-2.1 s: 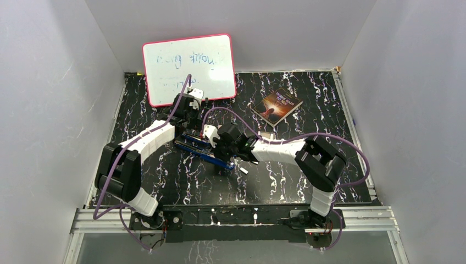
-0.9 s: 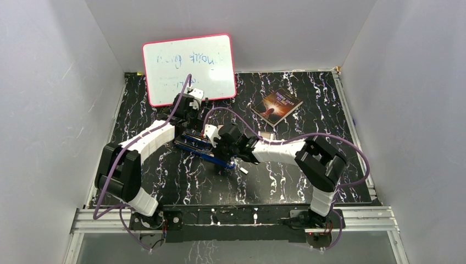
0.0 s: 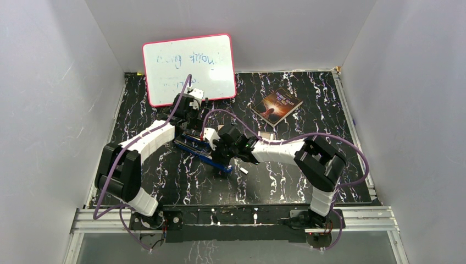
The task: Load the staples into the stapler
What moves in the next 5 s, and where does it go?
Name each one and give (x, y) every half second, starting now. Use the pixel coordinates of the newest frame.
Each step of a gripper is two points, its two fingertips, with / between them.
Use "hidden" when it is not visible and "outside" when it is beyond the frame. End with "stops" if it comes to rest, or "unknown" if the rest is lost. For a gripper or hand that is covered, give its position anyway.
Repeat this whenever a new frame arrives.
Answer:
robot's left gripper: (182, 117)/(201, 124) (182, 117)/(201, 124) (182, 117)/(201, 124) (182, 117)/(201, 124) (182, 117)/(201, 124) (182, 117)/(201, 124) (182, 118)/(202, 123) (181, 80)/(204, 75) (182, 82)/(202, 71) (177, 76)/(197, 64) (176, 76)/(196, 64)
robot's right gripper: (212, 161)/(213, 160) (210, 155)/(212, 152) (212, 156)/(214, 152) (212, 157)/(215, 153) (216, 159)/(218, 155) (222, 162)/(224, 159) (222, 157)/(226, 153) (246, 172)/(251, 166) (247, 176)/(253, 170) (244, 174)/(249, 168) (244, 171)/(246, 169)

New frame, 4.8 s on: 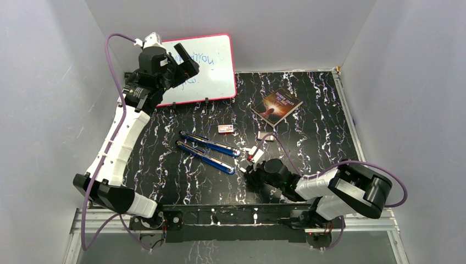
silver staple strip: (244, 171) (243, 169) (245, 165) (235, 153) (225, 153) (215, 159) stops
robot's left gripper: (177, 76)/(197, 64) (175, 76)/(195, 64) (172, 80)/(193, 68) (175, 103)/(196, 99) (164, 114)/(186, 113) (161, 114)/(183, 114) stops
robot's right gripper: (244, 173)/(248, 168) (244, 171)/(245, 170) (246, 167)/(247, 165) (235, 154)/(236, 153) (225, 156)/(226, 155) (217, 160)/(218, 158) stops

